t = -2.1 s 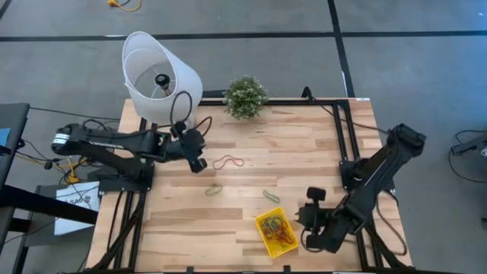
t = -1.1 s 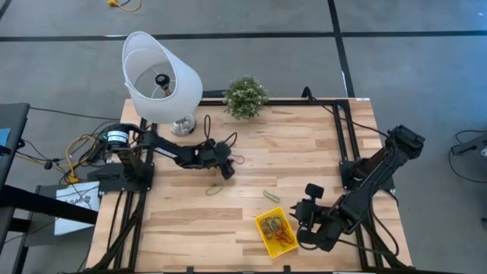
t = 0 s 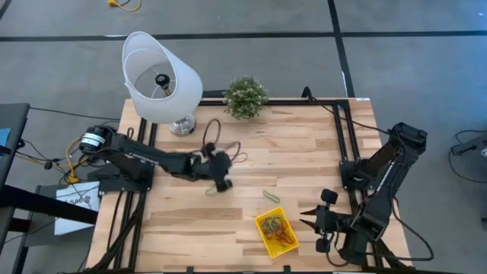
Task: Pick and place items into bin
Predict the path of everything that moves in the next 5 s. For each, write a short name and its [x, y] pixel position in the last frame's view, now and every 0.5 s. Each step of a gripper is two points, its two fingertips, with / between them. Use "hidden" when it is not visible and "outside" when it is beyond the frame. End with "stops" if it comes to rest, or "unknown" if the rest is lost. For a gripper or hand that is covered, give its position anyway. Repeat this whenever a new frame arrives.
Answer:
red rubber band: [232, 159] [233, 160] [234, 161] [234, 161] [240, 169] [262, 212] [270, 225] [271, 226] [273, 229] [276, 231] [279, 231]
robot's left gripper: [232, 163]/[233, 165] [222, 155]/[226, 161] [222, 157]/[226, 163] [223, 157]/[226, 159] [244, 170]/[244, 170] [267, 211]/[267, 211] [278, 220]/[278, 220] [279, 222]/[279, 222] [276, 226]/[276, 226] [283, 222]/[283, 222] [286, 219]/[286, 222]

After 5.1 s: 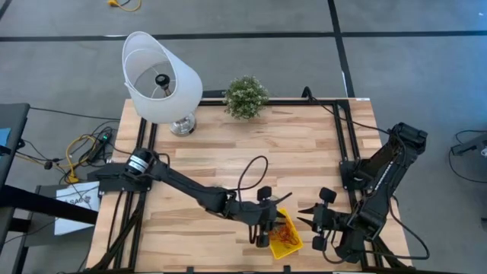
green rubber band: hidden hidden hidden [214, 190] [215, 190] [216, 190] [255, 221] [282, 232] stops
robot's left gripper: [286, 218]/[286, 223] [246, 189]/[246, 194] [197, 160]/[199, 164] [211, 185]/[212, 189] [211, 188]/[213, 191] [216, 190]/[216, 190] [256, 217]/[256, 217] [283, 231]/[283, 231] [280, 223]/[280, 228] [262, 187]/[263, 194] [229, 152]/[231, 159]
robot's right gripper: [298, 217]/[299, 212] [297, 212]/[298, 207] [301, 186]/[302, 181] [285, 188]/[286, 184] [280, 179]/[282, 175] [278, 180]/[279, 176] [278, 180]/[279, 176] [278, 181]/[279, 177] [279, 182]/[280, 178] [273, 189]/[274, 185] [271, 194]/[271, 190]

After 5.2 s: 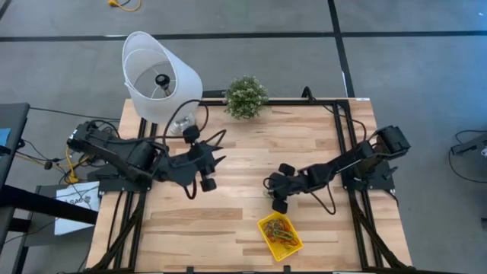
green rubber band: [271, 196] [270, 195] [269, 194] [277, 217] [282, 241] stops
robot's left gripper: [224, 148]/[226, 155] [222, 151]/[224, 157] [222, 151]/[224, 157] [222, 153]/[225, 160] [223, 155]/[225, 161] [223, 155]/[225, 161] [175, 140]/[178, 147] [172, 160]/[174, 165] [171, 202]/[169, 209] [189, 186]/[187, 193] [183, 176]/[181, 183]
robot's right gripper: [269, 193]/[269, 189] [266, 193]/[267, 190] [263, 190]/[263, 190] [276, 218]/[276, 218] [279, 240]/[279, 239] [280, 242]/[279, 237] [307, 201]/[304, 196] [319, 185]/[316, 180] [319, 183]/[317, 178] [320, 181]/[318, 177] [320, 179]/[318, 174]

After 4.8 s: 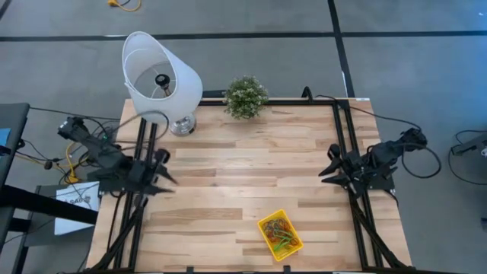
robot's left gripper: [180, 183]/[178, 190] [190, 165]/[189, 171] [190, 154]/[190, 161] [188, 156]/[188, 162] [192, 160]/[192, 166] [190, 152]/[191, 157] stops
robot's right gripper: [321, 181]/[319, 176] [316, 169]/[315, 165] stops

